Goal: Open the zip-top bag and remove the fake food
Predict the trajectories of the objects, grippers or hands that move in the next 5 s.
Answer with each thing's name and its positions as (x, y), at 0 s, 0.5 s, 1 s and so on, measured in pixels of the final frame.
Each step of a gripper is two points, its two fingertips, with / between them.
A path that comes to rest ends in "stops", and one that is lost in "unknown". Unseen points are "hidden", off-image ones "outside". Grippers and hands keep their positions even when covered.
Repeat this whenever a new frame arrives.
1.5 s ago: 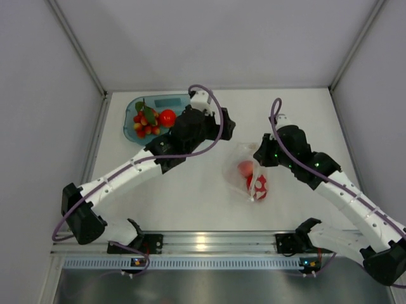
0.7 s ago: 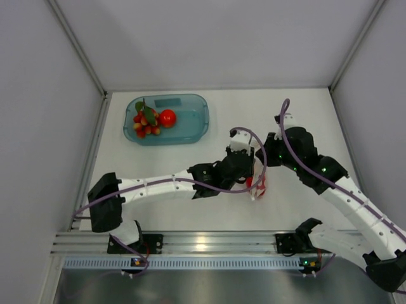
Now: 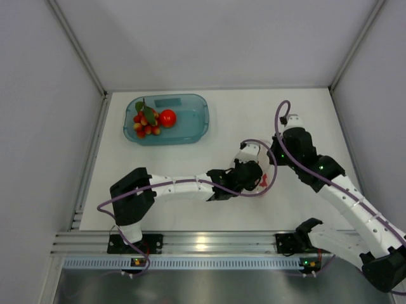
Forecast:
clear zip-top bag with white dots: (252, 168) (254, 167) (252, 165) (231, 158) (228, 158) (228, 158) (228, 157) (229, 158) (229, 160) (230, 165) (231, 171)
red bell pepper: (261, 181) (263, 179) (261, 176) (231, 169) hidden hidden hidden hidden (222, 174) (227, 168) (233, 162)
pink peach: hidden hidden (256, 159) (232, 153) hidden hidden hidden hidden hidden hidden hidden
robot's left gripper: (253, 174)/(253, 174) (260, 182)/(260, 182) (246, 177)/(246, 177) (224, 166)/(225, 166) (219, 167)/(229, 169) (213, 165)/(228, 169) (207, 161)/(225, 166) (208, 163)/(228, 168) (212, 168)/(229, 172) (230, 172)/(245, 179) (226, 165)/(242, 172)
robot's right gripper: (268, 152)/(269, 152) (268, 147)/(269, 147) (264, 153)/(264, 153) (250, 155)/(250, 155) (250, 158)/(250, 158) (251, 159)/(251, 159) (251, 160)/(252, 160) (250, 159)/(251, 159) (250, 158)/(250, 158) (250, 143)/(250, 143) (252, 155)/(252, 155)

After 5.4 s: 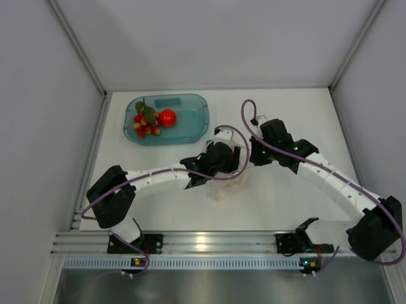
clear zip-top bag with white dots: (226, 169) (225, 168) (222, 164) (219, 160) (216, 157) (215, 157) (215, 155) (215, 150) (214, 146) (222, 146) (231, 147)
red bell pepper: (230, 156) (235, 153) (230, 151) (230, 153) (230, 156) (229, 160) (231, 160) (233, 153) (232, 144) (218, 127) (200, 106)
pink peach: (221, 172) (219, 174) (213, 178) (209, 172) (204, 166) (201, 165) (201, 164) (201, 160) (201, 156) (207, 154) (215, 154)
robot's left gripper: (221, 158)/(238, 162) (227, 155)/(244, 159) (221, 152)/(238, 156) (219, 146)/(237, 145) (225, 151)/(240, 148) (229, 160)/(241, 160) (235, 159)/(243, 160) (234, 150)/(242, 151) (236, 142)/(242, 143) (234, 131)/(237, 131) (193, 104)/(207, 100)
robot's right gripper: (250, 159)/(251, 159) (249, 154)/(249, 154) (245, 148)/(245, 148) (238, 153)/(238, 153) (244, 152)/(244, 152) (243, 152)/(243, 152) (238, 153)/(238, 153) (235, 148)/(235, 148) (233, 144)/(233, 144) (246, 147)/(246, 147) (259, 146)/(259, 146)

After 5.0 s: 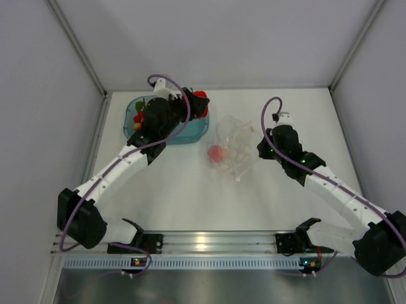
clear zip-top bag with white dots: (232, 147) (247, 154) (257, 156) (255, 155) (249, 152) (249, 153) (249, 157) (250, 156) stops
red bell pepper: (198, 104) (186, 108) (190, 115) (191, 115) hidden (191, 115) stops
pink peach: (216, 154) (239, 163) (258, 165) (256, 165) (250, 162) (248, 163) (248, 164) (251, 162) (251, 161) (253, 158) (253, 157)
robot's left gripper: (193, 104)/(207, 100) (179, 109)/(194, 104) (179, 116)/(196, 111) (177, 99)/(196, 93) (210, 116)/(230, 118) (243, 142)/(246, 143) (249, 153)/(251, 154) (245, 152)/(252, 154) (245, 154)/(257, 157) (245, 155)/(262, 161) (246, 157)/(262, 162)
robot's right gripper: (259, 146)/(259, 146) (270, 145)/(270, 145) (275, 146)/(275, 146) (272, 144)/(272, 144) (266, 140)/(266, 140) (259, 142)/(260, 142) (255, 147)/(255, 147) (262, 149)/(262, 149) (268, 157)/(269, 157) stops

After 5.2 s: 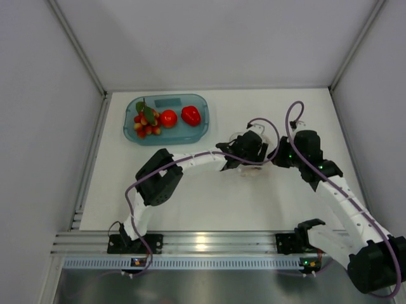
clear zip-top bag with white dots: (251, 153) (252, 153) (251, 149) (245, 148) (240, 150) (244, 150) (255, 148) (276, 147) (294, 141) (295, 148) (290, 149)
pink peach: (253, 157) (259, 150) (261, 149) (262, 147) (265, 141) (253, 128) (227, 110) hidden (177, 130) (174, 132) (173, 132)
robot's left gripper: (246, 158)/(262, 163) (252, 152)/(268, 158) (253, 146)/(269, 153) (251, 147)/(267, 150) (257, 138)/(271, 136) (256, 130)/(269, 129) (202, 111)/(219, 106) (173, 121)/(188, 116) (168, 131)/(185, 126) (161, 120)/(181, 113) (141, 133)/(163, 125)
robot's right gripper: (269, 156)/(269, 156) (272, 148)/(272, 148) (268, 151)/(268, 151) (262, 154)/(262, 154) (257, 157)/(257, 157) (263, 154)/(263, 154) (280, 149)/(281, 149) (298, 143)/(298, 144) (314, 133)/(314, 133) (311, 133)/(312, 133) (279, 134)/(283, 133)

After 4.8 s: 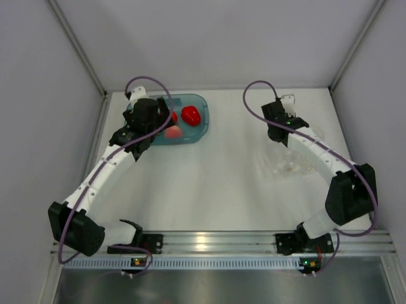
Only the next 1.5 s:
robot's left gripper: (146, 125)/(168, 117) (129, 144)/(153, 137) (114, 158)/(139, 151) (104, 166)/(130, 158)
robot's right gripper: (291, 135)/(291, 135) (263, 128)/(286, 127) (293, 136)/(322, 139) (302, 154)/(331, 155)

